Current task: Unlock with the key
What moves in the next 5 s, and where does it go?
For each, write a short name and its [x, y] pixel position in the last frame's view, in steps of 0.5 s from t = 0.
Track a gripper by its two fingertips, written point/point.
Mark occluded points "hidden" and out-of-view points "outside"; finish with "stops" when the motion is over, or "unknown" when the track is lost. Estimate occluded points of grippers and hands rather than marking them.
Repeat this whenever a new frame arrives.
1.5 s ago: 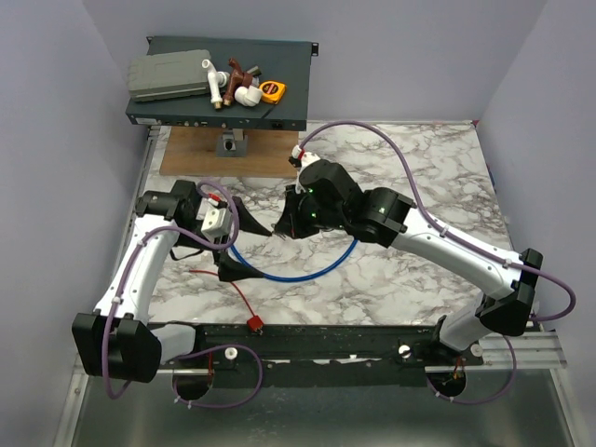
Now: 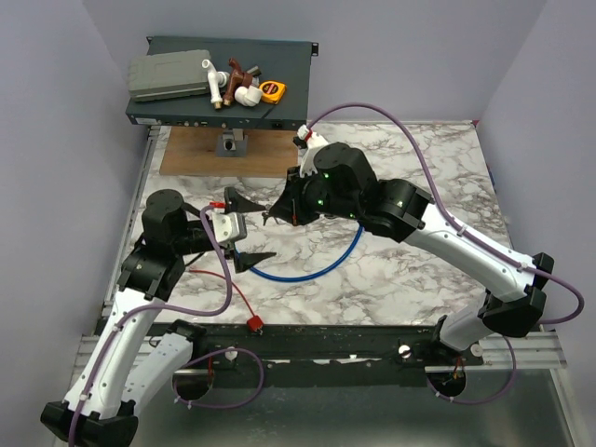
small silver keys on a ring: [268, 217] [268, 216] [267, 216] [266, 216] [266, 229] [265, 245] [267, 233] [268, 232] hidden hidden [277, 217]
robot's left gripper: [268, 210]/[277, 251] [270, 200]/[280, 232] [274, 208]/[276, 214] [274, 214]/[274, 215] [268, 220]/[268, 221] [269, 234]/[268, 235] [271, 219]/[271, 219] [271, 213]/[271, 213] [271, 210]/[271, 210] [265, 194]/[265, 203] [273, 198]/[271, 204]
robot's right gripper: [271, 211]/[271, 211] [269, 211]/[269, 211] [268, 210]/[268, 210] [273, 211]/[273, 211] [282, 204]/[283, 203] [278, 211]/[301, 203] [270, 237]/[284, 228] [263, 230]/[269, 225] [265, 226]/[265, 226] [285, 217]/[285, 217] [282, 226]/[282, 226]

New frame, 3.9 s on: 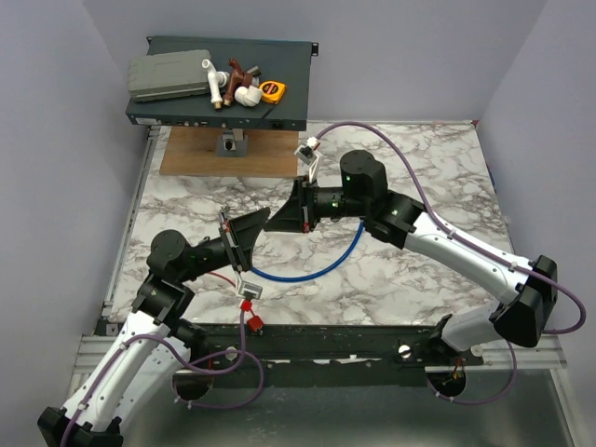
robot's left gripper: [271, 211]/[271, 211] [267, 199]/[267, 206] [270, 196]/[268, 203] [274, 200]/[274, 201] [269, 196]/[270, 198] [269, 204]/[269, 205] [270, 205]/[270, 207] [268, 205]/[269, 206] [270, 209]/[270, 210] stops
robot's right gripper: [264, 227]/[264, 227] [282, 219]/[282, 219] [283, 224]/[283, 224] [281, 229]/[281, 229] stops

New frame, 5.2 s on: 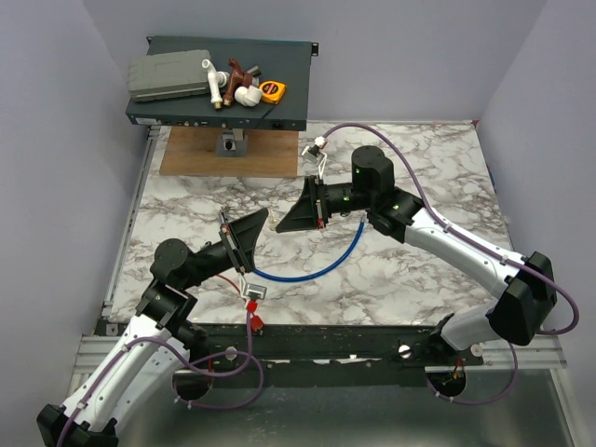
small silver keys on a ring: [273, 221] [272, 220] [273, 222] [274, 226] [275, 227] [276, 230] [276, 227] [277, 233] [280, 227] [282, 225] [282, 236]
robot's right gripper: [277, 229]/[277, 229] [277, 229]/[277, 229] [274, 227]/[278, 223] [301, 182]/[317, 171] [284, 216]/[288, 209] [278, 219]/[276, 214] [274, 224]/[273, 221] [271, 224]/[271, 224] [278, 219]/[278, 219] [279, 221]/[279, 221] [279, 233]/[279, 233]

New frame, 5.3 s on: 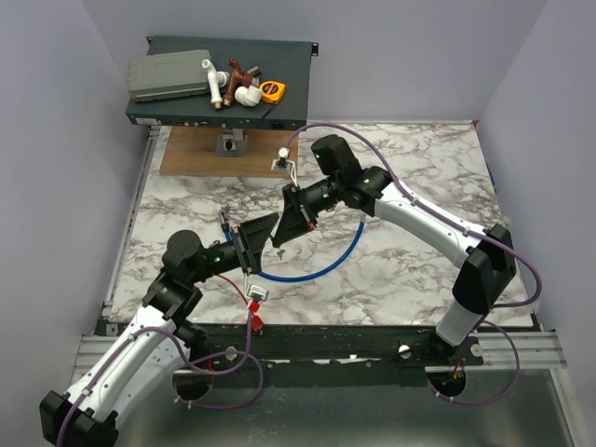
small silver keys on a ring: [277, 248] [275, 247] [271, 243] [268, 240] [279, 226] [282, 218] [281, 209] [282, 205] stops
robot's left gripper: [279, 216]/[277, 218] [273, 219]/[273, 219] [268, 216]/[268, 216] [265, 210]/[265, 210] [264, 207]/[264, 208] [264, 199]/[263, 209] [273, 216]/[274, 242] [263, 194]/[273, 215] [272, 202]/[277, 214] [271, 201]/[275, 210] [271, 200]/[271, 201]
robot's right gripper: [274, 242]/[274, 242] [271, 241]/[271, 241] [267, 236]/[267, 235] [264, 239]/[265, 239] [280, 221]/[280, 221] [285, 222]/[285, 222] [283, 204]/[283, 204] [280, 198]/[280, 198] [277, 198]/[277, 198] stops

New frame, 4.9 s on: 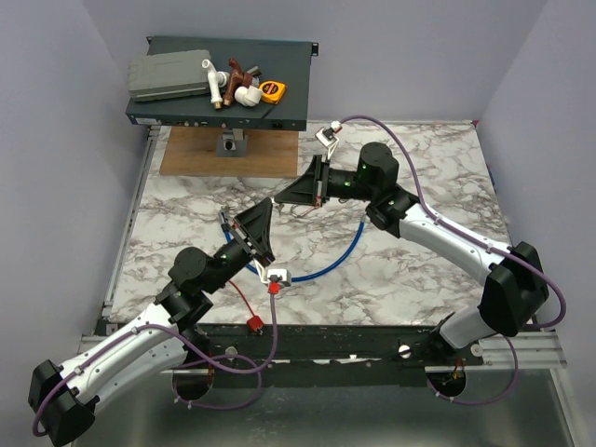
small silver keys on a ring: [278, 204] [278, 209] [279, 216] [287, 229] [287, 228] [287, 229] [305, 225] [331, 217] [355, 207] [356, 192] [353, 186]
robot's left gripper: [270, 200]/[272, 202] [270, 200]/[271, 200] [273, 213]/[273, 213] [281, 222]/[281, 223] [283, 222]/[283, 222] [283, 221]/[283, 221] [264, 181]/[270, 206] [284, 187]/[289, 221] [297, 197]/[309, 221] [304, 187]/[320, 209] [305, 190]/[322, 211]
robot's right gripper: [275, 199]/[275, 199] [275, 202]/[275, 202] [287, 197]/[289, 196] [288, 213]/[288, 212] [285, 222]/[286, 222] [286, 222]/[286, 222] [303, 222]/[303, 222] [334, 211]/[334, 211] [364, 204]/[364, 204] [359, 188]/[359, 188] [355, 180]/[355, 180]

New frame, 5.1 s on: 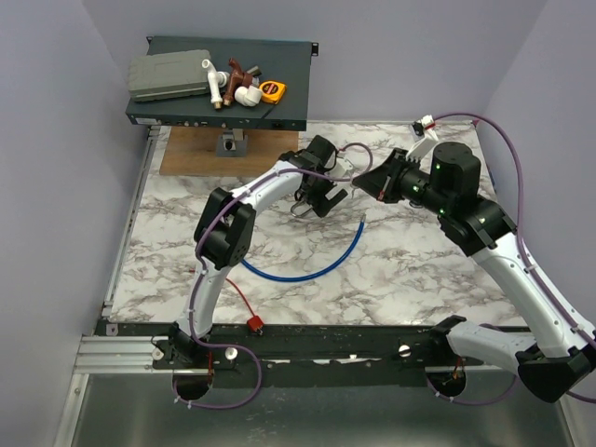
small silver keys on a ring: [353, 185] [352, 184] [352, 183] [351, 182] [353, 182] [354, 178] [356, 172] [360, 170] [361, 170] [373, 157] [373, 158]
brass padlock: [309, 202] [310, 203] [310, 203] [309, 208] [304, 221] stops
robot's left gripper: [307, 194]/[324, 215] [307, 192]/[325, 211] [304, 210]/[309, 214] [306, 213]/[306, 213] [301, 238]/[302, 238] [287, 222]/[302, 244] [294, 212]/[302, 239] [309, 209]/[310, 236] [310, 213]/[311, 240] [308, 218]/[305, 244] [312, 222]/[309, 235]
robot's right gripper: [355, 179]/[355, 179] [354, 176]/[354, 176] [355, 175]/[355, 175] [354, 175]/[354, 175] [354, 175]/[354, 175] [356, 171]/[356, 171] [361, 169]/[361, 169] [363, 167]/[363, 167] [365, 165]/[365, 165] [376, 150]/[376, 150] [377, 154]/[377, 154]

